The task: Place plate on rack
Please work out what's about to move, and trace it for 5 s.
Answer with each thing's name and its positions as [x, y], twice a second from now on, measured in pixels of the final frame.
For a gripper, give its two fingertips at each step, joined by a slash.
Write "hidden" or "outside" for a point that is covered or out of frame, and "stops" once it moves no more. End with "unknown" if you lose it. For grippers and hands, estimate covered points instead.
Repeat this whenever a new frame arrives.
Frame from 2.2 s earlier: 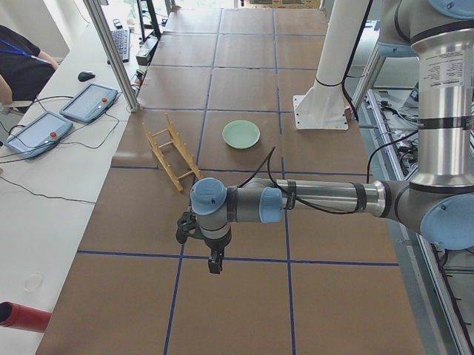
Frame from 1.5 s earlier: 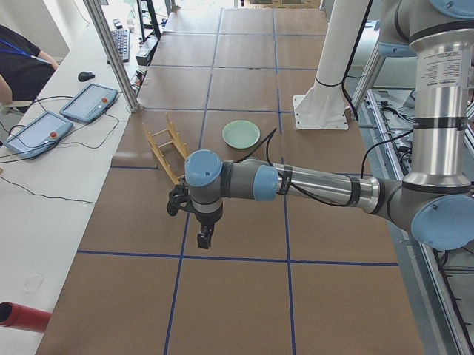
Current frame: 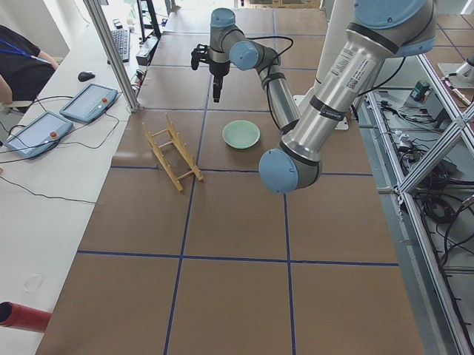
light green plate: [241, 134] [241, 134] [241, 134] [241, 134] [241, 134] [241, 134] [242, 134] [245, 134] [234, 120] [213, 101] [191, 81]
robot's left gripper: [216, 103]/[218, 88] [234, 107]/[233, 95] [243, 121]/[242, 110] [244, 128]/[244, 117] [245, 129]/[245, 119] [245, 128]/[245, 121] [246, 127]/[246, 122] [245, 123]/[245, 122] [235, 107]/[235, 106] [212, 85]/[212, 85] [194, 62]/[194, 61]

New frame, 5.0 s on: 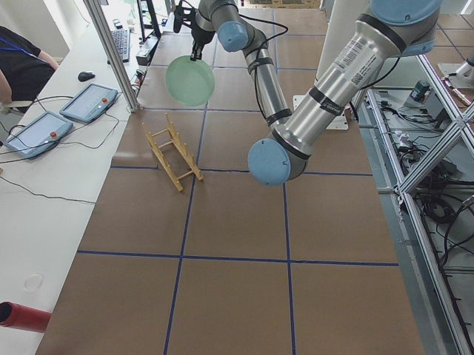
light green plate: [190, 81] [175, 81] [161, 82] [150, 85] [148, 93] [149, 100] [150, 107] [152, 111] [153, 116] [155, 120] [157, 123]
robot's left gripper: [193, 61]/[193, 60] [175, 55]/[175, 54] [162, 56]/[162, 55] [151, 61]/[151, 60] [150, 73]/[150, 72] [149, 82]/[149, 82] [150, 88]/[150, 87] [151, 93]/[150, 92] [152, 98]/[152, 98] [153, 104]/[153, 103] [156, 112]/[153, 99]

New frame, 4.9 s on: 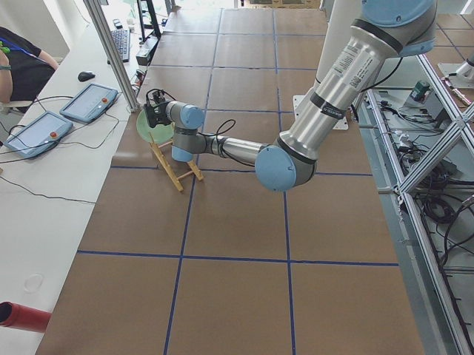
robot's left gripper: [155, 110]/[153, 100] [158, 116]/[154, 96] [157, 118]/[156, 97] [158, 133]/[161, 110] [159, 165]/[169, 145] [159, 200]/[174, 182] [170, 225]/[183, 204] [197, 258]/[202, 232] [212, 262]/[216, 235] stops

